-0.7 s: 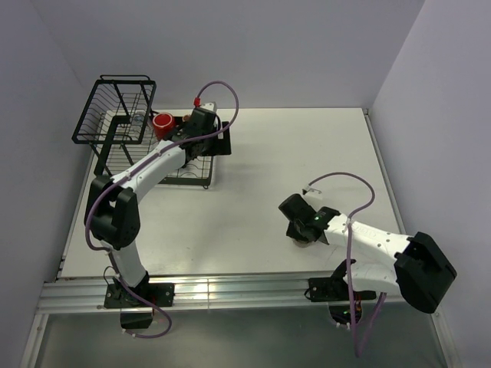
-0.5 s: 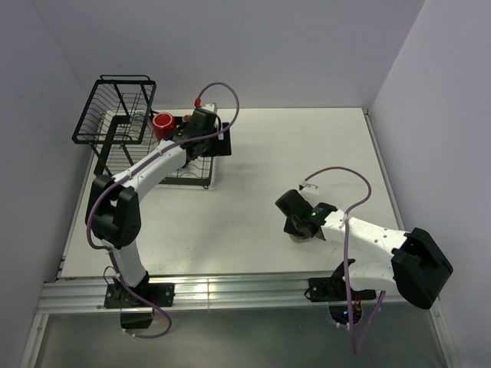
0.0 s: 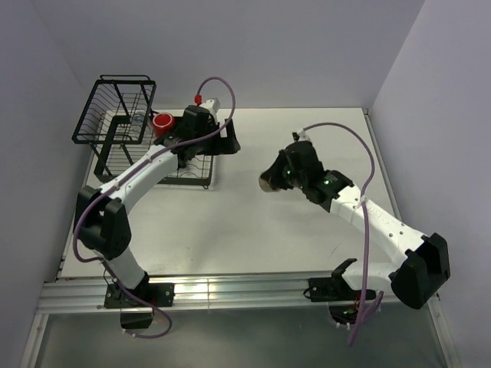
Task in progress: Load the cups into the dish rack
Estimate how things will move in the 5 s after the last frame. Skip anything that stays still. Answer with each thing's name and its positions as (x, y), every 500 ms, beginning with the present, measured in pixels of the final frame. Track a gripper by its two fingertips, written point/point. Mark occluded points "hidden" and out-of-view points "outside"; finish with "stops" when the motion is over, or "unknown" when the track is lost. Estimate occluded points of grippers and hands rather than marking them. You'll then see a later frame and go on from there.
beige speckled cup: (269, 182) (252, 151) (245, 134) (244, 132) (242, 133) (241, 135) (240, 136) (239, 140) (229, 137) (207, 126) (199, 137)
robot's left gripper: (215, 148)/(239, 147) (237, 142)/(250, 141) (238, 133)/(249, 134) (234, 132)/(244, 133) (236, 133)/(245, 134) (239, 136)/(245, 137) (237, 137)/(245, 138) (233, 141)/(244, 141) (219, 139)/(233, 137) (195, 126)/(213, 122) (190, 139)/(208, 136)
robot's right gripper: (264, 176)/(264, 176) (253, 136)/(253, 136) (245, 125)/(245, 125) (244, 124)/(244, 125) (244, 126)/(244, 126) (242, 128)/(242, 128) (240, 129)/(240, 129) (240, 128)/(242, 132) (256, 130)/(260, 134) (271, 136)/(276, 140) (272, 139)/(277, 143)

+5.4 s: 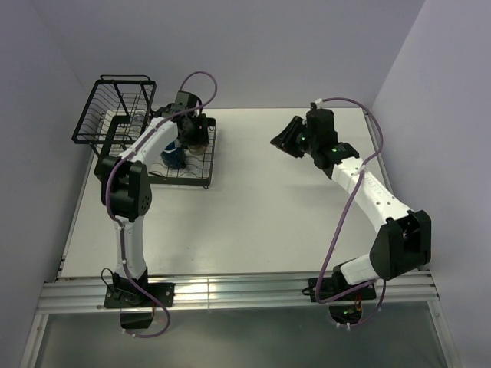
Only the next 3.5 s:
beige speckled cup: (197, 145) (196, 149) (196, 153) (197, 156) (198, 156) stops
robot's left gripper: (188, 147)/(206, 145) (187, 150)/(205, 148) (187, 157)/(205, 155) (186, 157)/(205, 155) (185, 155)/(206, 153) (190, 142)/(212, 140) (182, 129)/(212, 128) (163, 142)/(193, 142)
robot's right gripper: (272, 141)/(277, 145) (272, 143)/(277, 147) (272, 145)/(277, 148) (272, 146)/(277, 149) (272, 146)/(277, 150) (274, 147)/(280, 150) (281, 134)/(291, 139) (303, 136)/(326, 143)

